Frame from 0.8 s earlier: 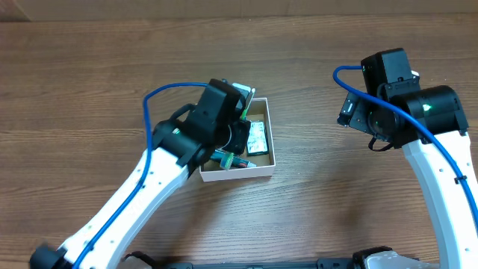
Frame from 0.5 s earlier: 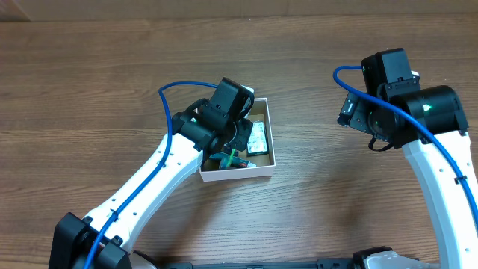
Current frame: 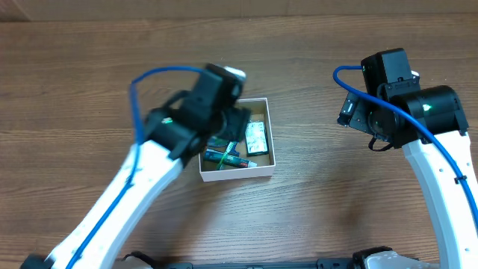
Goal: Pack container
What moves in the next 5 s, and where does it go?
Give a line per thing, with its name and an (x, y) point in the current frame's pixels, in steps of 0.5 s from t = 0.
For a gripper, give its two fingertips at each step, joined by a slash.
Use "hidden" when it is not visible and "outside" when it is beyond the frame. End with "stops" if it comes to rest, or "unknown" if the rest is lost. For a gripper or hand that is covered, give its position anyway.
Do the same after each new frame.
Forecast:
robot's left gripper: (216, 110)/(246, 119) (125, 102)/(170, 95) (125, 103)/(170, 95) (125, 103)/(170, 95) (125, 103)/(170, 95) (126, 103)/(170, 95) (125, 103)/(170, 95) (125, 103)/(170, 95) (98, 111)/(150, 103) (16, 242)/(77, 245) outside
robot's right gripper: (352, 113)/(396, 128) (352, 113)/(396, 128) (352, 113)/(396, 128) (468, 147)/outside (370, 139)/(404, 141) (353, 144)/(385, 148) (348, 148)/(383, 151) stops

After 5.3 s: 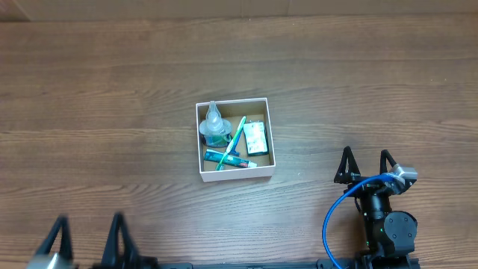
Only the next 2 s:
robot's left gripper: (67, 219)/(117, 216) (126, 152)/(165, 152) (126, 160)/(162, 155) stops

